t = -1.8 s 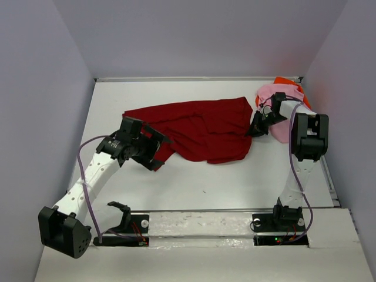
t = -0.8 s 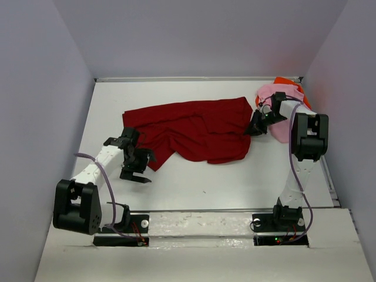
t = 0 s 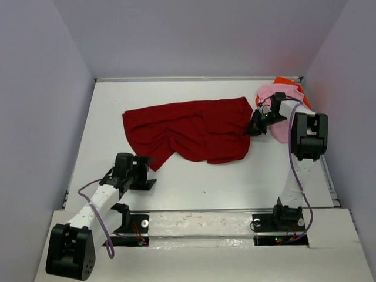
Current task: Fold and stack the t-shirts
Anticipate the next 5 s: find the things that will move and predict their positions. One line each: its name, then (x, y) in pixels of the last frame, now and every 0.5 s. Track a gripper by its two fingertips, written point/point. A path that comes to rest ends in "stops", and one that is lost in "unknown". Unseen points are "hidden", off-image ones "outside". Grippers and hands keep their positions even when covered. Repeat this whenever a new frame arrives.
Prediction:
robot's left gripper: (154, 179)/(154, 160) (155, 170)/(155, 154) (158, 161)/(158, 161) (149, 151)/(149, 151) (134, 156)/(134, 156) (127, 160)/(127, 160) (125, 144)/(125, 144) (125, 140)/(125, 140) (126, 138)/(126, 138) (130, 137)/(130, 137) (131, 137)/(131, 137)
robot's right gripper: (243, 135)/(243, 136) (243, 135)/(243, 136) (242, 135)/(243, 136) (244, 136)/(244, 136) (250, 135)/(250, 136) (253, 136)/(253, 136) (255, 120)/(255, 120) (248, 118)/(256, 125) (250, 138)/(260, 145) (250, 152)/(259, 160) (250, 160)/(254, 169)

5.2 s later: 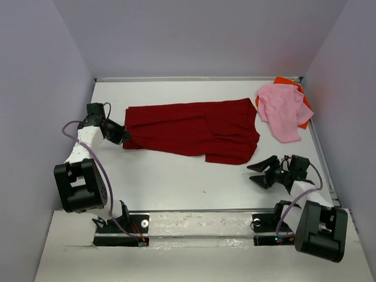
dark red t-shirt: (195, 129) (195, 129) (195, 129) (195, 129) (195, 129) (195, 129) (194, 128) (195, 126) (195, 123) (196, 120) (197, 118)
robot's left gripper: (132, 137)/(132, 137) (133, 135)/(133, 135) (133, 135)/(133, 135) (133, 135)/(133, 135) (133, 135)/(133, 135) (133, 136)/(133, 136) (133, 136)/(133, 136) (122, 137)/(122, 137) (120, 137)/(120, 137) (120, 135)/(120, 135) (119, 123)/(119, 123)
robot's right gripper: (247, 166)/(250, 176) (250, 151)/(250, 160) (253, 146)/(254, 154) (252, 152)/(255, 160) (245, 154)/(248, 161) (247, 158)/(247, 158) (249, 146)/(249, 146) (251, 132)/(251, 132) (258, 126)/(258, 126) (258, 116)/(258, 116) (259, 105)/(259, 105)

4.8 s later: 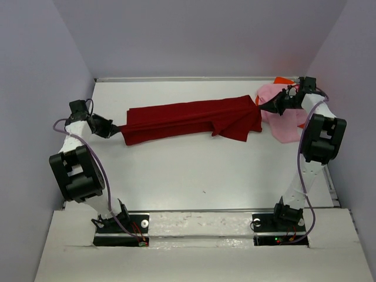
dark red t-shirt: (197, 118) (197, 118) (197, 116) (197, 115) (197, 115) (197, 115) (197, 115) (197, 122) (198, 140) (199, 154) (199, 154)
robot's left gripper: (119, 129)/(119, 129) (120, 122)/(120, 122) (122, 114)/(122, 114) (130, 120)/(130, 119) (120, 111)/(129, 97) (143, 104)/(147, 98) (153, 111)/(153, 111) (153, 124)/(153, 124) (154, 147)/(154, 147) (145, 165)/(145, 165) (147, 152)/(147, 152)
robot's right gripper: (260, 108)/(260, 108) (257, 106)/(257, 106) (253, 100)/(253, 100) (253, 101)/(256, 107) (255, 96)/(260, 106) (247, 98)/(247, 98) (237, 110)/(237, 110) (243, 126)/(243, 126) (248, 142)/(248, 142) (254, 160)/(254, 160) (245, 156)/(256, 161)

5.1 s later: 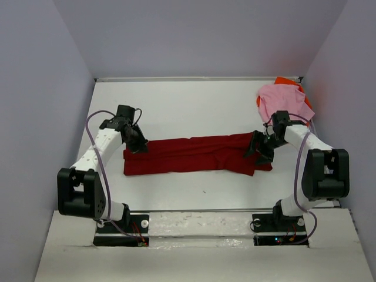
robot's left gripper: (148, 151)/(148, 151) (155, 151)/(155, 151) (158, 156)/(158, 156) (165, 159)/(165, 159) (164, 154)/(164, 154) (165, 153)/(165, 153) (168, 155)/(168, 155) (170, 158)/(170, 158) stops
robot's right gripper: (244, 157)/(255, 164) (248, 152)/(252, 156) (247, 151)/(247, 151) (247, 158)/(247, 158) (247, 158)/(247, 158) (247, 143)/(254, 149) (249, 151)/(256, 156) (250, 157)/(256, 162) (250, 155)/(254, 159) (249, 157)/(249, 157) (250, 141)/(250, 141)

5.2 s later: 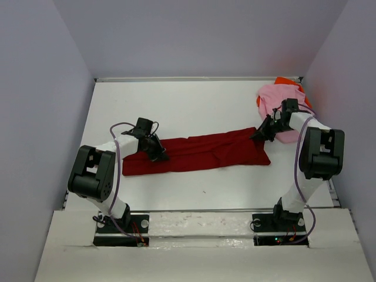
robot's left gripper: (169, 158)/(169, 158) (168, 159)/(168, 159) (168, 158)/(168, 158) (168, 155)/(168, 155) (169, 154)/(169, 154) (172, 147)/(172, 147) (166, 165)/(169, 160) (154, 161)/(158, 150) (153, 165)/(155, 154) (153, 160)/(155, 149) (153, 153)/(155, 143)
robot's right gripper: (250, 139)/(250, 139) (249, 124)/(249, 124) (246, 130)/(249, 134) (249, 113)/(260, 122) (240, 134)/(240, 134) (225, 144)/(225, 144) (223, 147)/(223, 147) stops

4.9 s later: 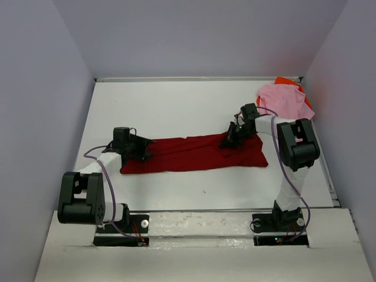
robot's left gripper: (153, 152)/(155, 142) (152, 153)/(154, 142) (152, 156)/(154, 146) (153, 155)/(154, 145) (147, 138)/(148, 128) (145, 127)/(147, 117) (145, 114)/(148, 105) (158, 151)/(161, 141) (159, 149)/(162, 140) (163, 147)/(163, 147) (163, 148)/(163, 148)
robot's right gripper: (220, 148)/(220, 148) (220, 148)/(220, 148) (220, 148)/(220, 148) (220, 148)/(220, 148) (220, 152)/(220, 152) (221, 153)/(221, 153) (221, 153)/(221, 153) (221, 151)/(221, 151) (215, 145)/(215, 145) (201, 151)/(201, 151) (197, 156)/(197, 156)

